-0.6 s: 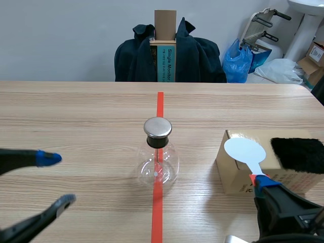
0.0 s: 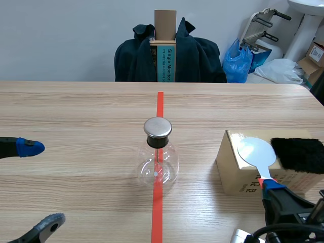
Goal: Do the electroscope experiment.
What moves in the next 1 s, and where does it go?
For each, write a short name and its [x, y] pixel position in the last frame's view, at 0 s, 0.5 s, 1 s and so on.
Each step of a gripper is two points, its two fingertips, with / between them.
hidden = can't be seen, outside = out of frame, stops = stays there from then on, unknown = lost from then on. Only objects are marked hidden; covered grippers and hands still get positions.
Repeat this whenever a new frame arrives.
robot's right gripper: [266, 187]/[266, 186] [270, 210]/[297, 172] [299, 139]/outside

